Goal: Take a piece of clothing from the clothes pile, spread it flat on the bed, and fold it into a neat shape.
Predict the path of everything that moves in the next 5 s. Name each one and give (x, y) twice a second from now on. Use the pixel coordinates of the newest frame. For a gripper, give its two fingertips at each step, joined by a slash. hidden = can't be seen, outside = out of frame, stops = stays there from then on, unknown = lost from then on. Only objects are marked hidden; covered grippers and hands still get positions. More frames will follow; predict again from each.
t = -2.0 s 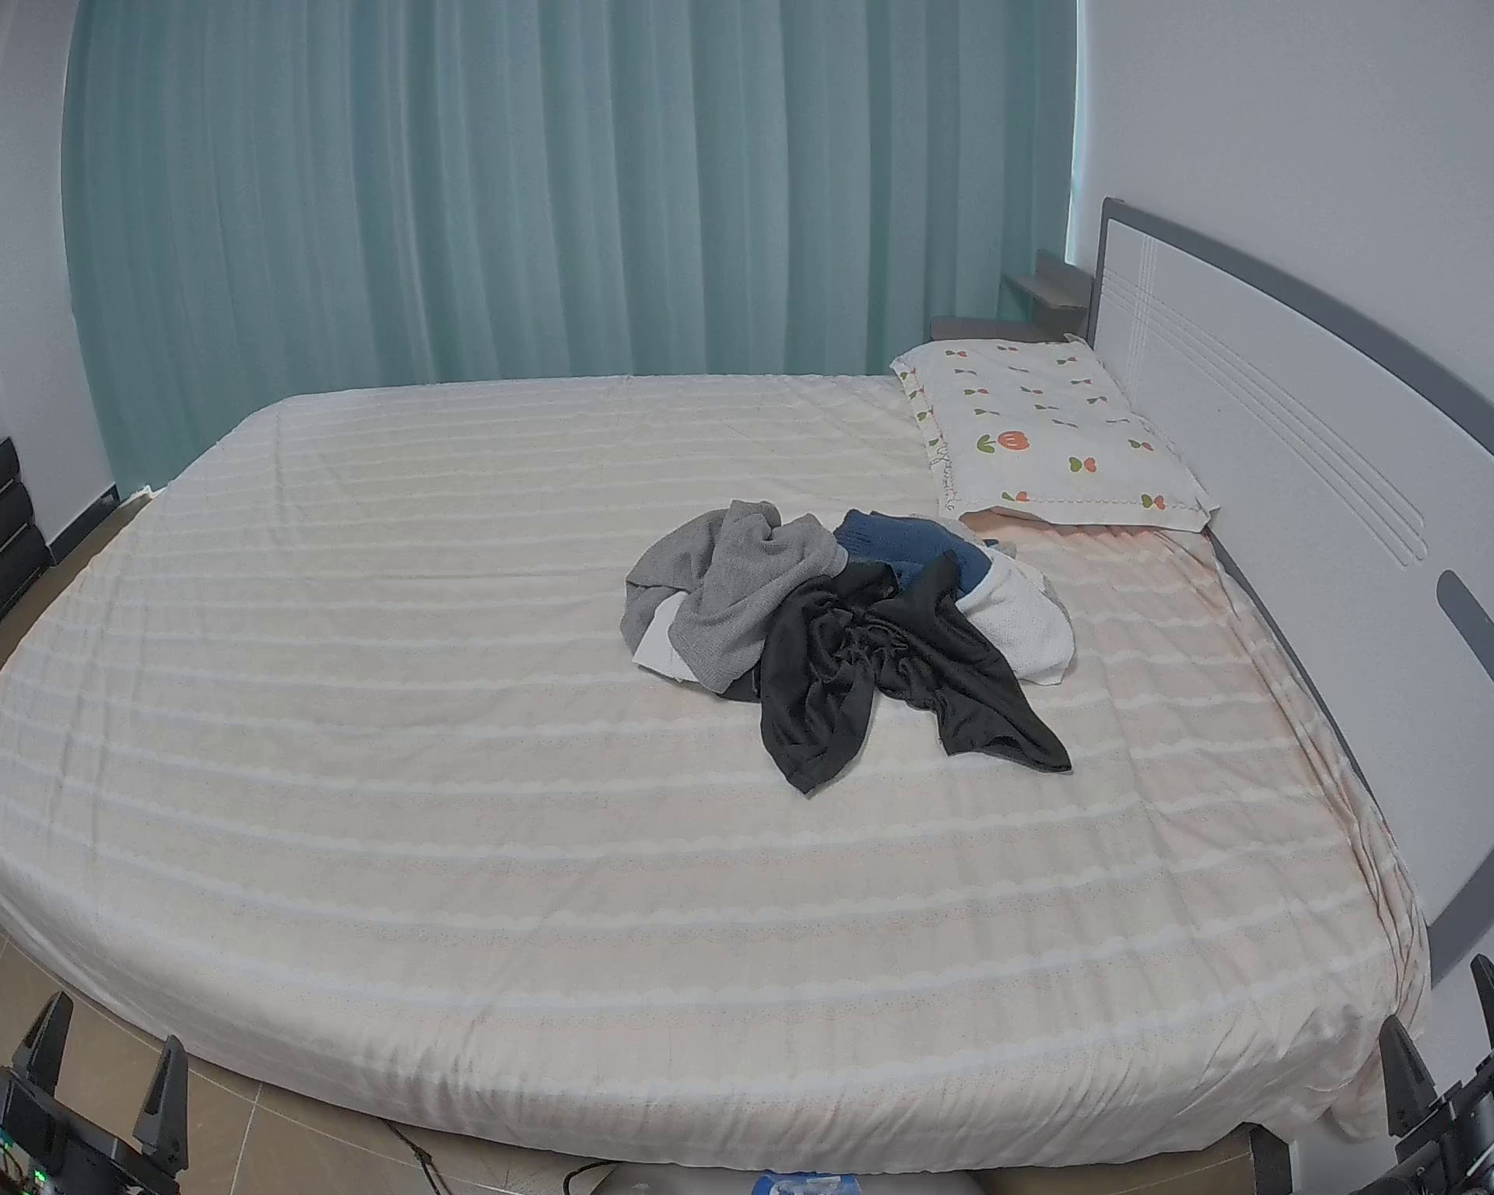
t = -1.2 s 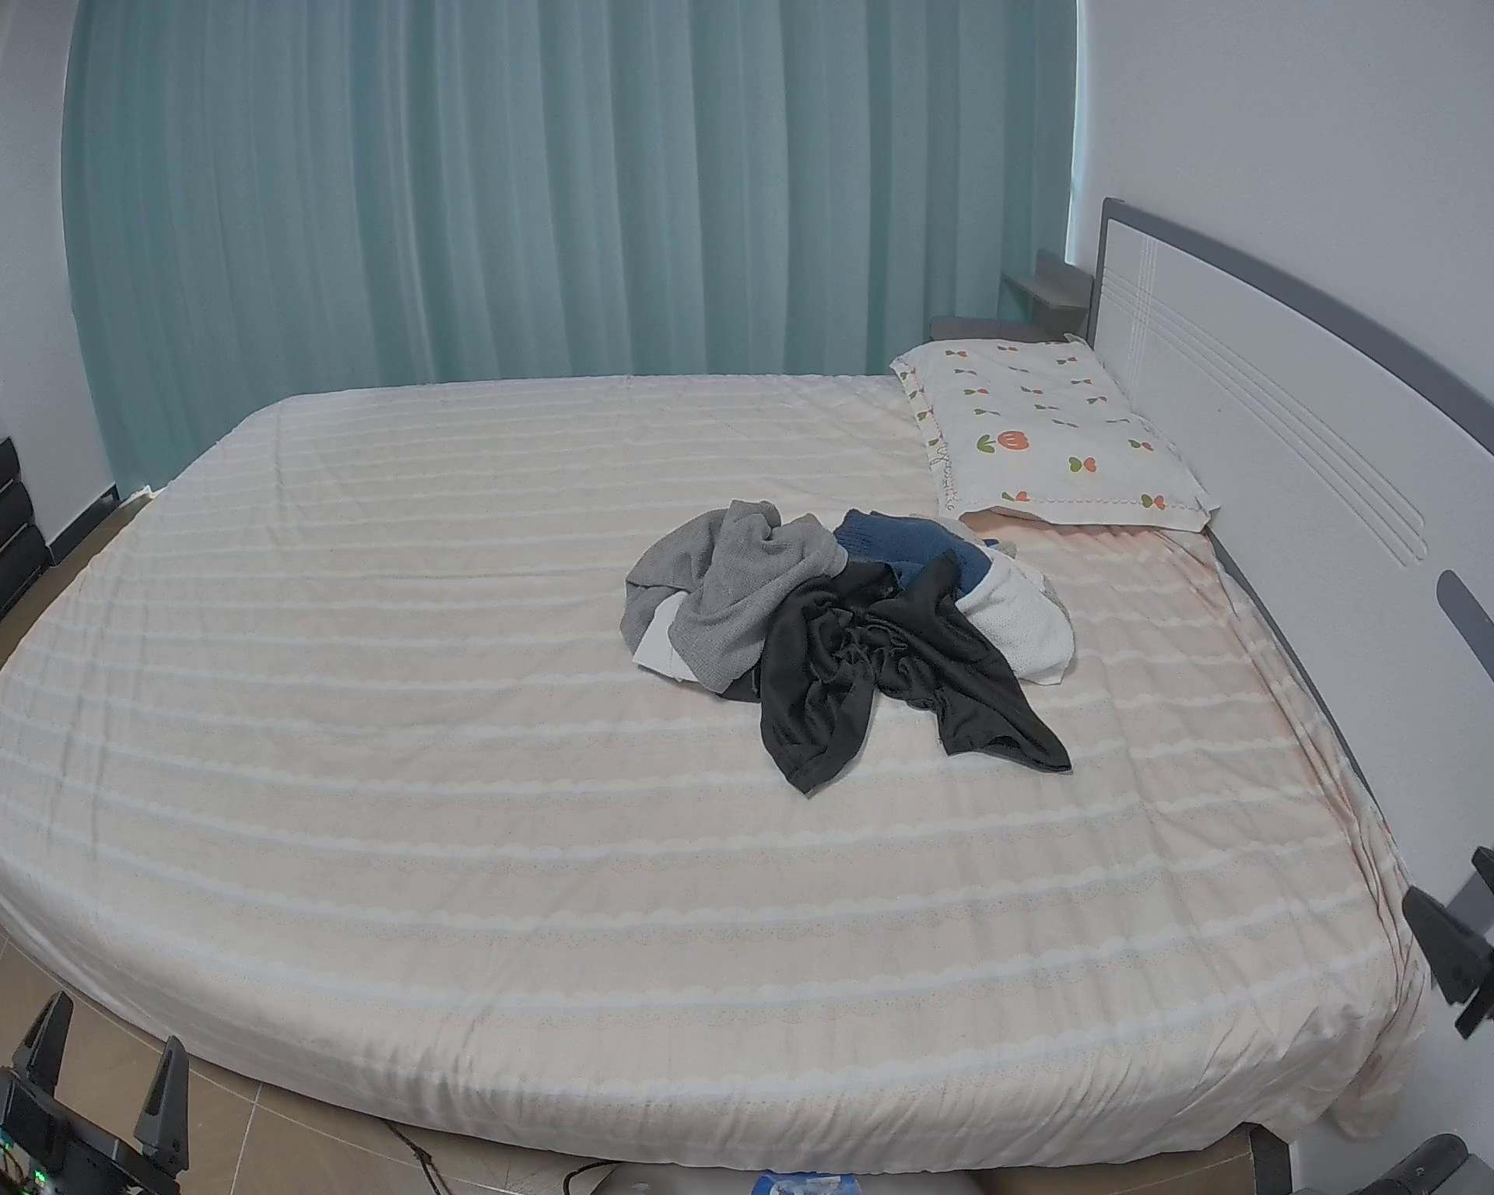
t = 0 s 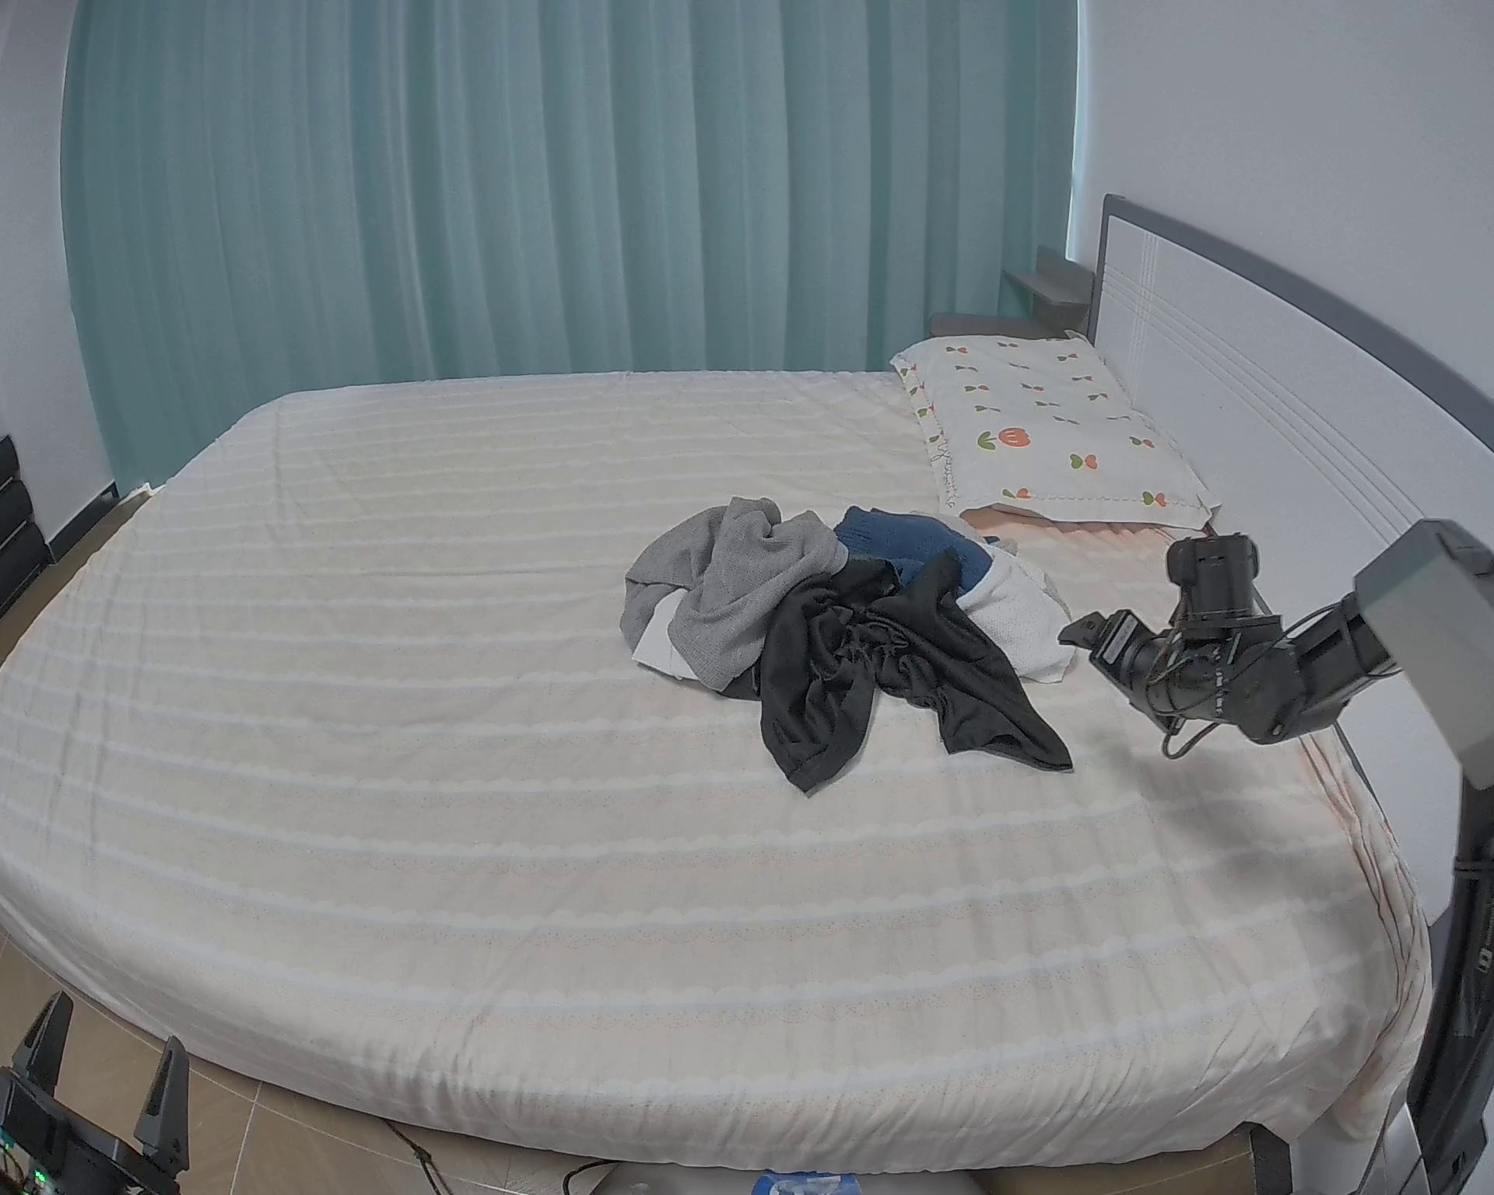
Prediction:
black T-shirt: (896, 670) (896, 670) (896, 670) (896, 670) (900, 672) (917, 691) (936, 709) (950, 705) (941, 707) (957, 705) (1005, 705)
robot's left gripper: (71, 998)/(178, 1044) (71, 999)/(178, 1044) (72, 999)/(178, 1044) (72, 999)/(178, 1044) (70, 998)/(175, 1041) outside/(74, 896) (186, 743)/(297, 796) (513, 805)/(646, 852) (675, 819)/(804, 853) (724, 792)/(846, 807) (713, 793)/(824, 790)
robot's right gripper: (1058, 642)/(1121, 704) (1017, 687)/(1076, 748) (1004, 679)/(1060, 739) (1021, 722)/(1025, 725) (1033, 723)/(1036, 727) (1033, 663)/(1037, 667) (1068, 601)/(1070, 607) (1046, 555)/(1048, 561) (994, 507)/(996, 514) (1046, 446)/(1047, 454) (1153, 356)/(1152, 365)

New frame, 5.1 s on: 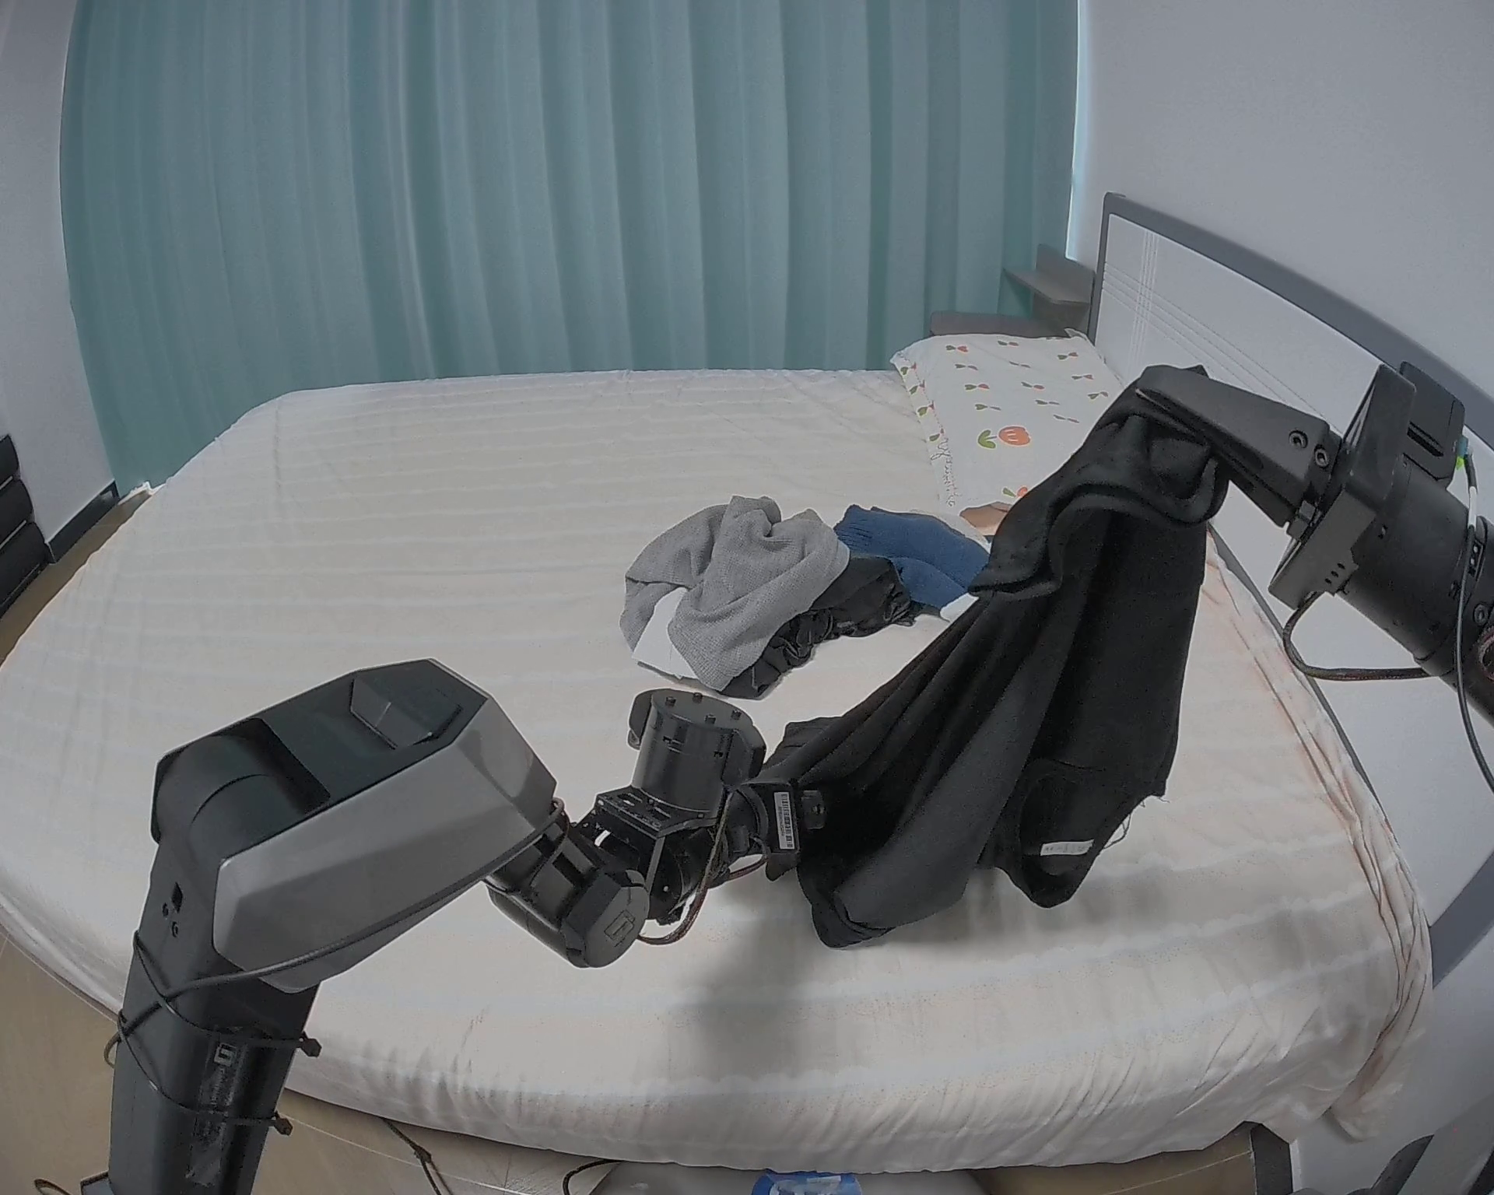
black T-shirt: (1018, 705) (1012, 722) (984, 727) (908, 729) (882, 805) (866, 825) (863, 814) (879, 801) (895, 778) (877, 784) (868, 784)
robot's left gripper: (714, 792)/(817, 788) (757, 766)/(764, 765) (675, 617)/(682, 613) (603, 684)/(610, 680) (582, 764)/(589, 758) (573, 815)/(580, 811) (573, 796)/(579, 791) (568, 783)/(574, 777) (548, 757)/(554, 751) (538, 744)/(543, 738) (532, 742)/(538, 736)
robot's right gripper: (1165, 358)/(1164, 366) (1146, 408)/(1146, 415) (1175, 314)/(1176, 321) (1136, 450)/(1138, 456) (1100, 606)/(1103, 611) (1096, 641)/(1099, 646) (1095, 650)/(1098, 654) (1105, 628)/(1109, 633) (1100, 573)/(1103, 578) (1097, 569)/(1100, 575) (1085, 561)/(1088, 567)

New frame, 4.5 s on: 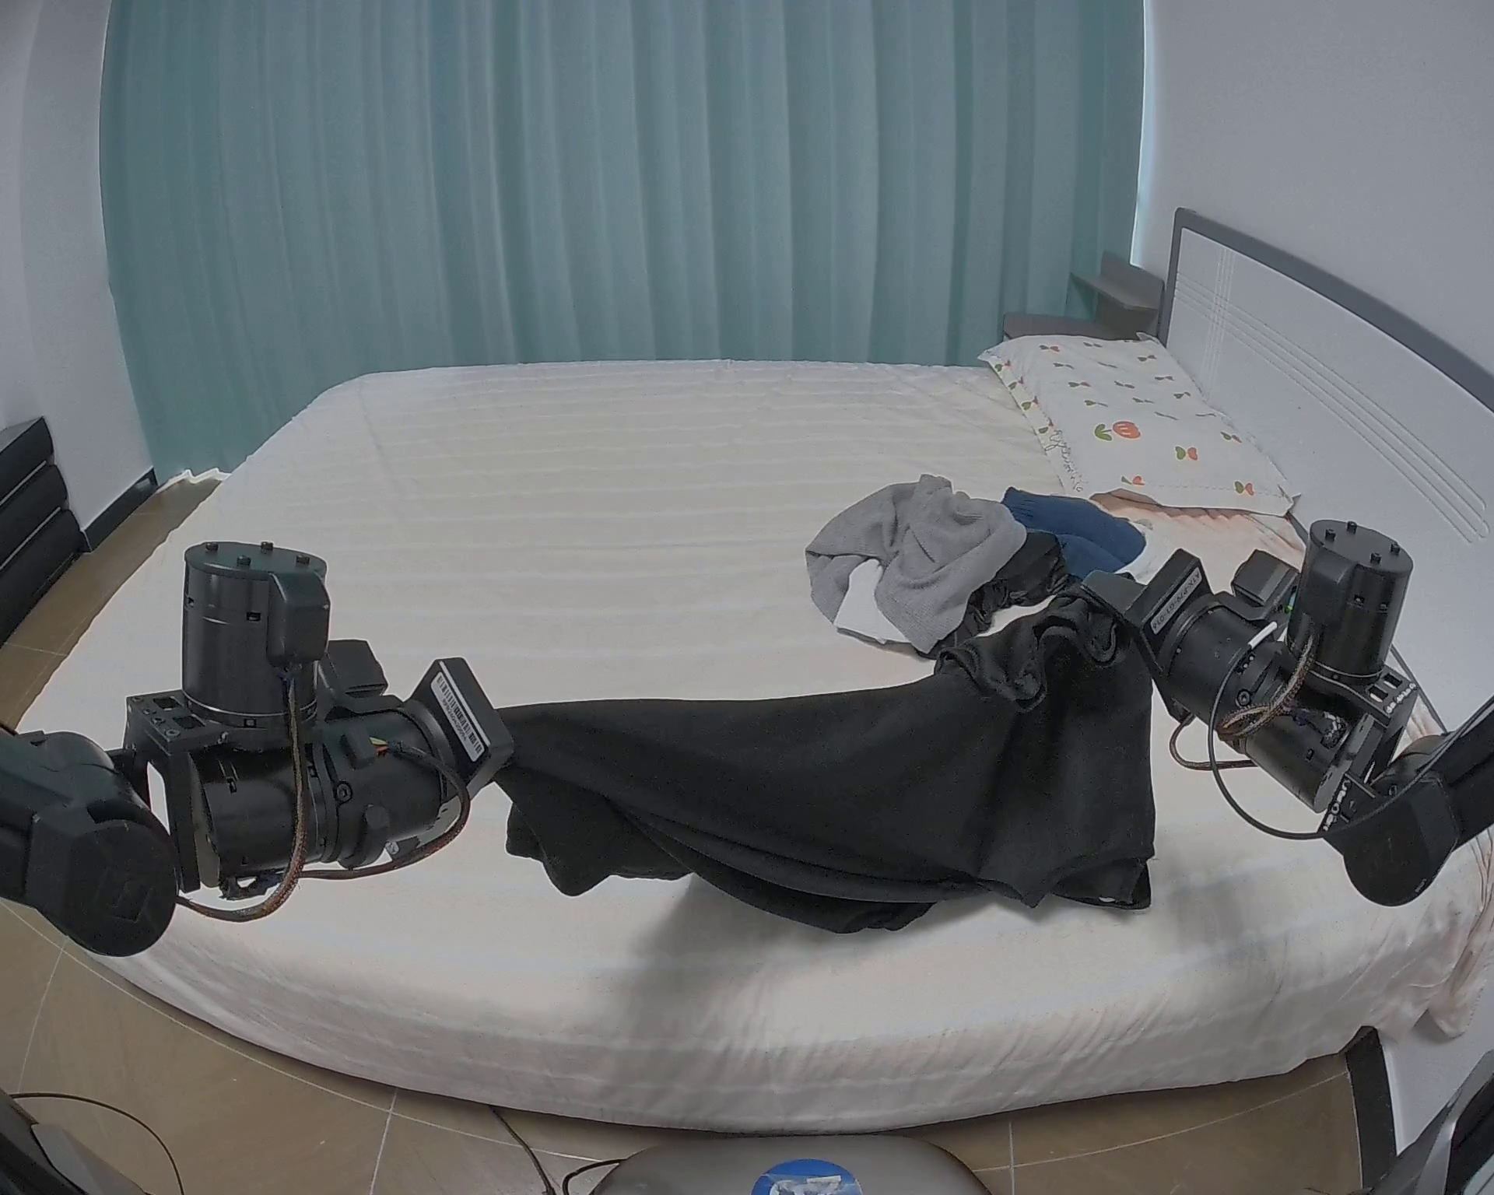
black T-shirt: (878, 784) (869, 784) (860, 779) (851, 766) (853, 776) (866, 795) (857, 742) (881, 612) (910, 658) (908, 728) (906, 836)
robot's left gripper: (538, 745)/(544, 739) (533, 743)/(539, 736) (518, 731)/(523, 725) (495, 704)/(500, 697) (503, 722)/(508, 715) (541, 755)/(547, 749) (482, 684)/(487, 676) (445, 506)/(451, 496) (550, 559)/(556, 552) (606, 607)/(611, 602) (638, 673)/(642, 668)
robot's right gripper: (1097, 569)/(1100, 575) (1087, 563)/(1089, 569) (1044, 530)/(1047, 536) (1049, 502)/(1052, 508) (1082, 528)/(1085, 533) (1127, 573)/(1130, 579) (1247, 470)/(1249, 476) (1333, 130)/(1335, 139) (1193, 210)/(1196, 216) (1131, 300)/(1134, 305) (1073, 465)/(1077, 470)

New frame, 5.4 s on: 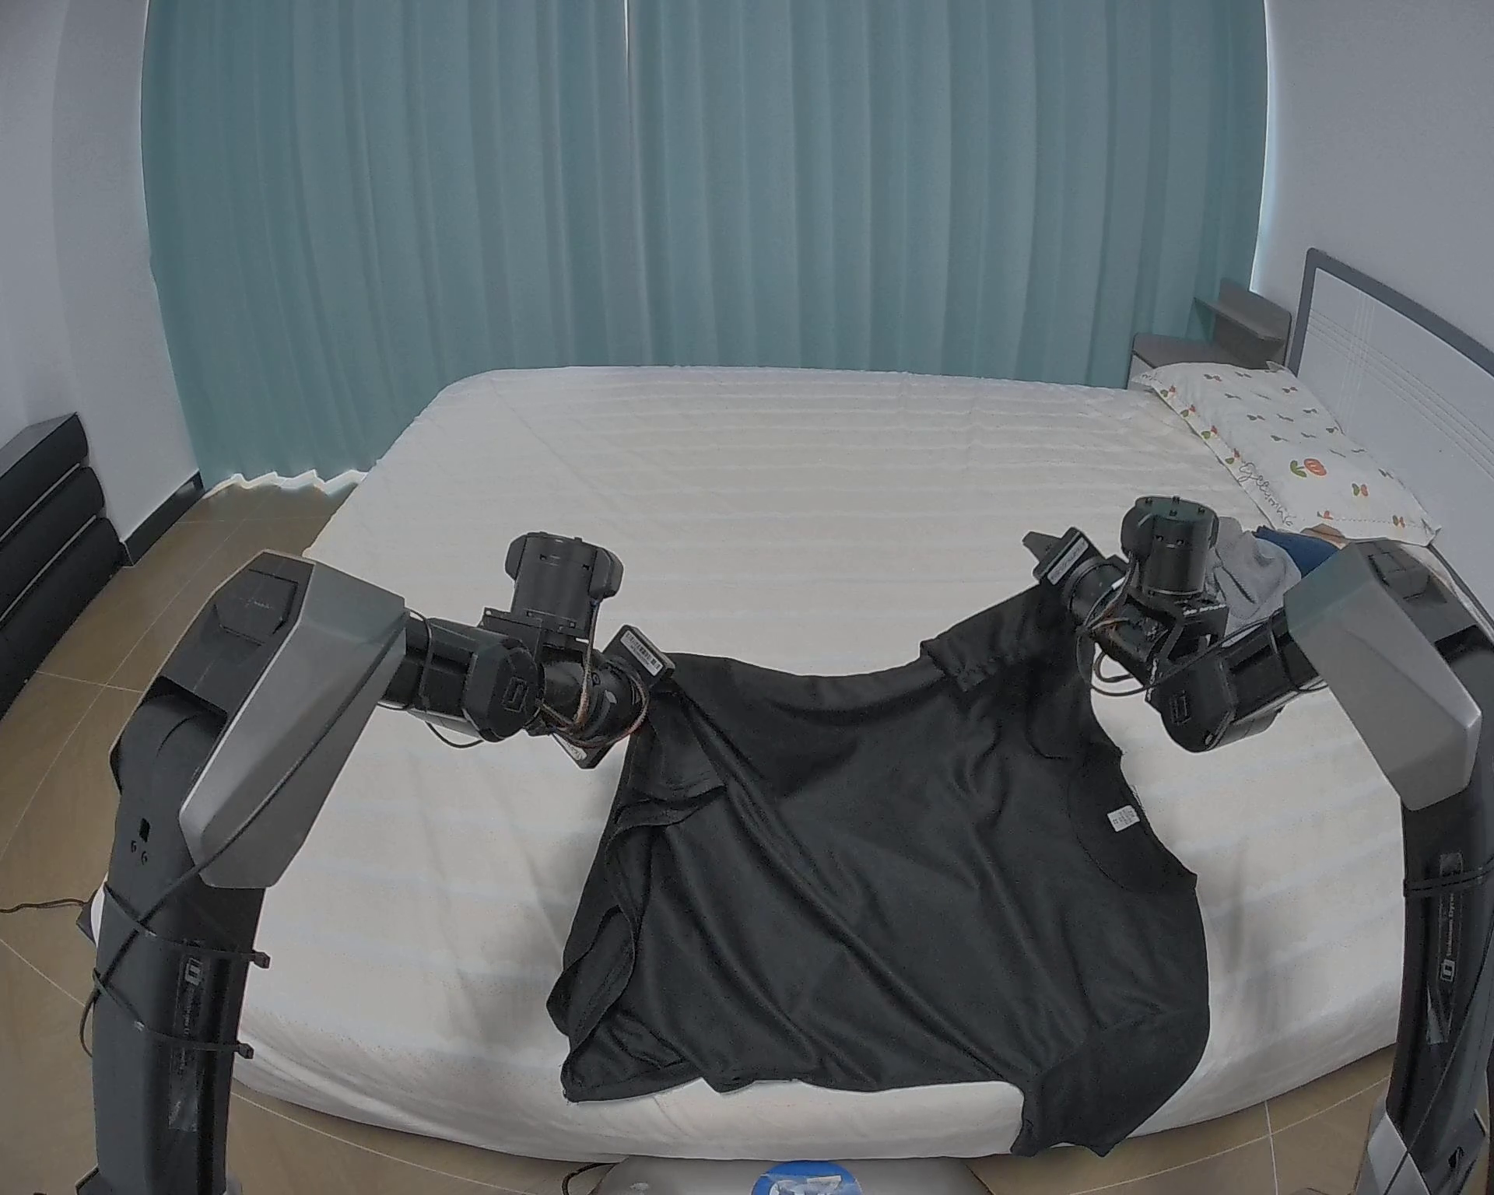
black T-shirt: (896, 880) (894, 899) (894, 899) (894, 899) (894, 899) (890, 898) (879, 896) (868, 894) stops
robot's left gripper: (637, 736)/(679, 686) (564, 767)/(633, 697) (585, 777)/(659, 710) (633, 770)/(712, 707) (660, 769)/(698, 741) (586, 697)/(590, 693) (556, 636)/(559, 632) (530, 691)/(587, 634) (510, 752)/(577, 683) (481, 820)/(554, 747) (481, 861)/(548, 781)
robot's right gripper: (1026, 542)/(1072, 593) (1058, 595)/(1114, 658) (1110, 608)/(1155, 680) (1116, 652)/(1157, 727) (1111, 656)/(1153, 730) (1112, 655)/(1154, 729) (1106, 650)/(1147, 722) (1075, 666)/(1117, 734) (1033, 678)/(1079, 737) (1058, 651)/(1061, 654) (1076, 559)/(1081, 566)

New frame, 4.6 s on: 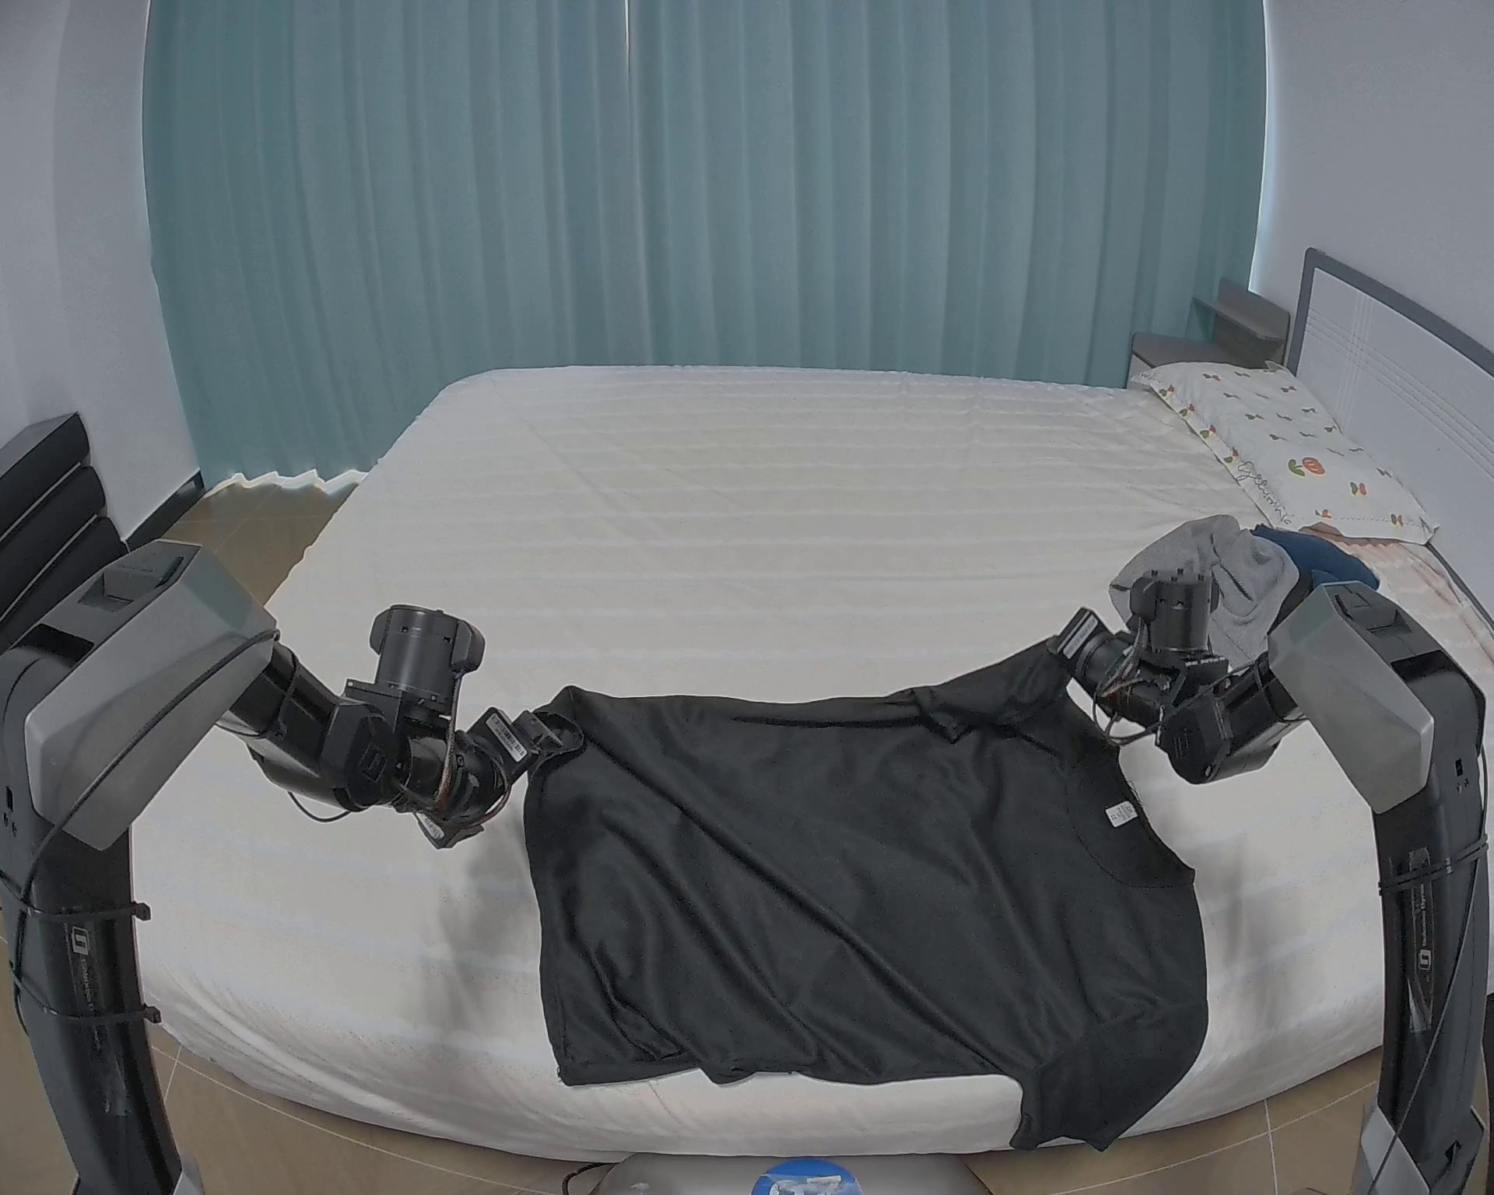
black T-shirt: (868, 889) (868, 888) (868, 887) (868, 887) (868, 887) (867, 887) (838, 890) (819, 876) (819, 850) (819, 837) (819, 836)
robot's left gripper: (479, 828)/(552, 754) (484, 864)/(548, 782) (487, 893)/(551, 811) (497, 895)/(561, 812) (503, 844)/(564, 757) (527, 823)/(580, 730) (542, 835)/(598, 743) (512, 892)/(574, 801) (481, 968)/(553, 891) (480, 1015)/(571, 965) (514, 990)/(562, 965)
robot's right gripper: (1065, 616)/(1068, 620) (1067, 561)/(1085, 583) (1057, 634)/(1108, 685) (1048, 666)/(1104, 706) (1077, 670)/(1130, 717) (1103, 676)/(1151, 733) (1112, 688)/(1160, 746) (1113, 744)/(1164, 803) (1125, 796)/(1177, 855) (1105, 843)/(1160, 898) (1106, 858)/(1162, 909)

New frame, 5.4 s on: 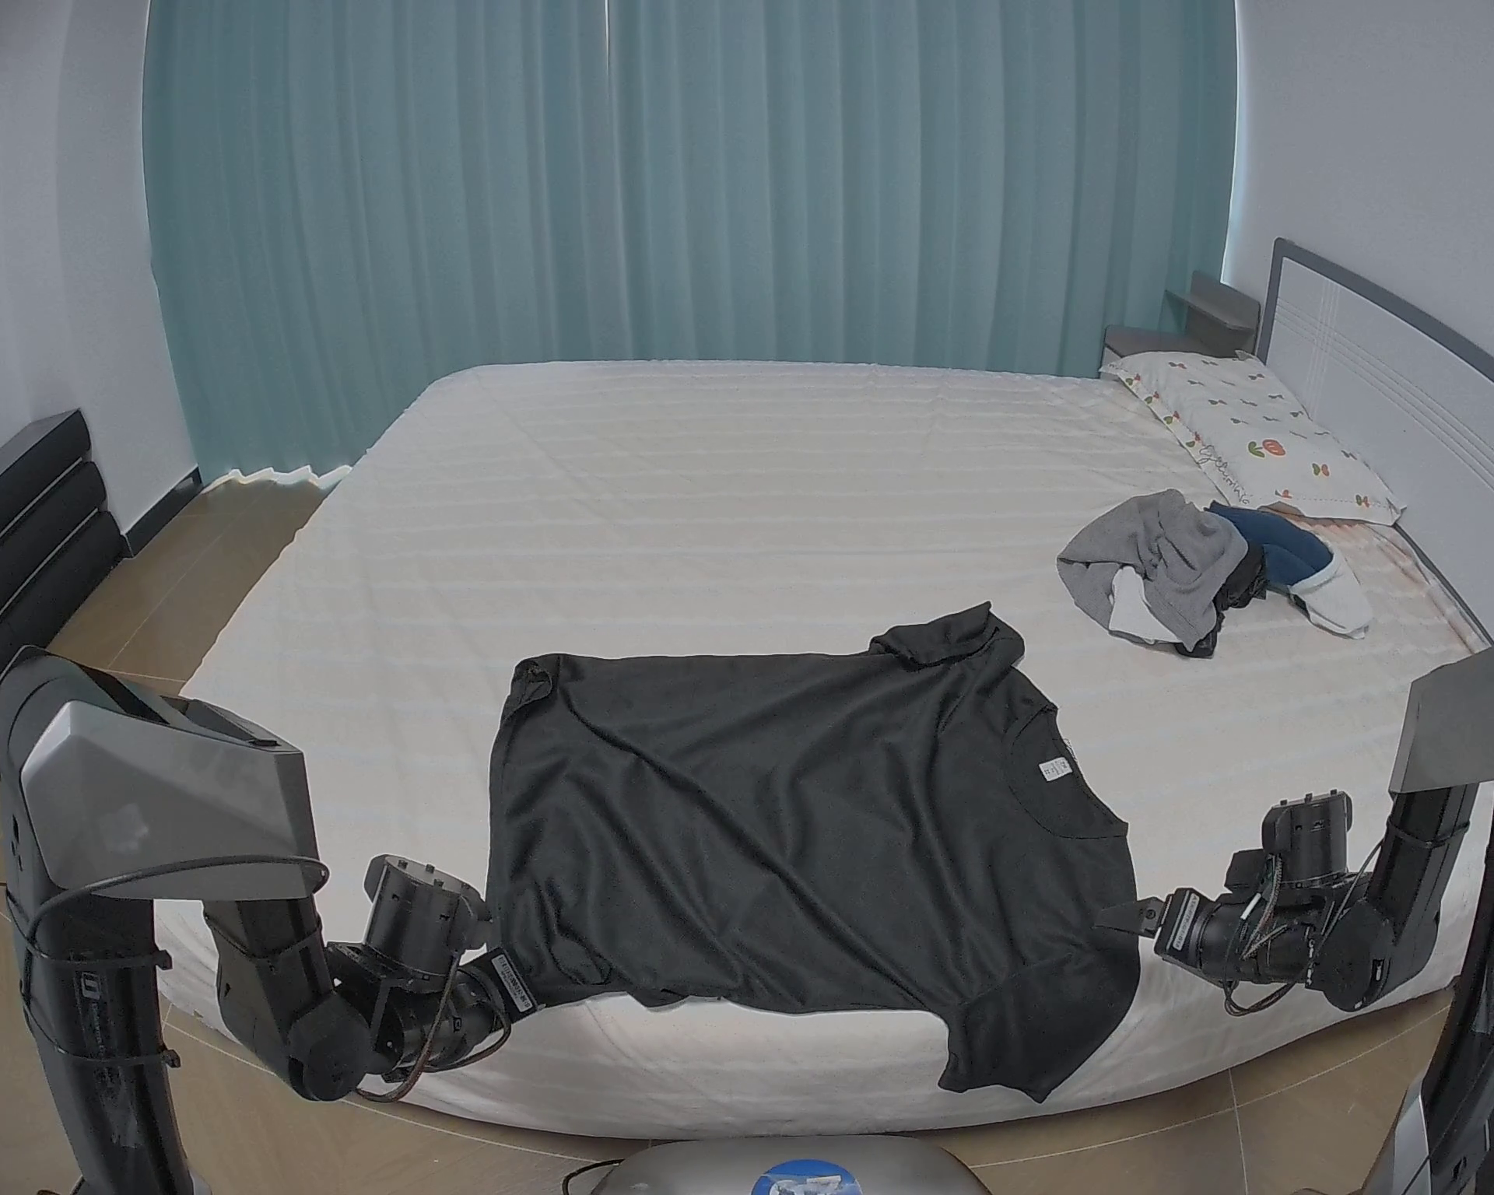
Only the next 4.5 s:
black T-shirt: (819, 836) (815, 837) (810, 842) (807, 848) (805, 854) (805, 864) (803, 891) stops
robot's left gripper: (505, 995)/(511, 992) (465, 989)/(471, 986) (432, 988)/(437, 985) (403, 1007)/(409, 1005) (386, 1021)/(464, 997) (390, 959)/(470, 903) (402, 929)/(476, 864) (407, 917)/(478, 847) (418, 851)/(485, 778) (468, 747)/(530, 675)
robot's right gripper: (1103, 915)/(1168, 949) (1079, 940)/(1144, 969) (1135, 988)/(1139, 989) (1173, 1002)/(1177, 1003) (1132, 964)/(1201, 975) (1111, 878)/(1171, 917) (1099, 883)/(1158, 924) (1096, 881)/(1154, 925) (1092, 856)/(1143, 910) (1083, 853)/(1130, 913)

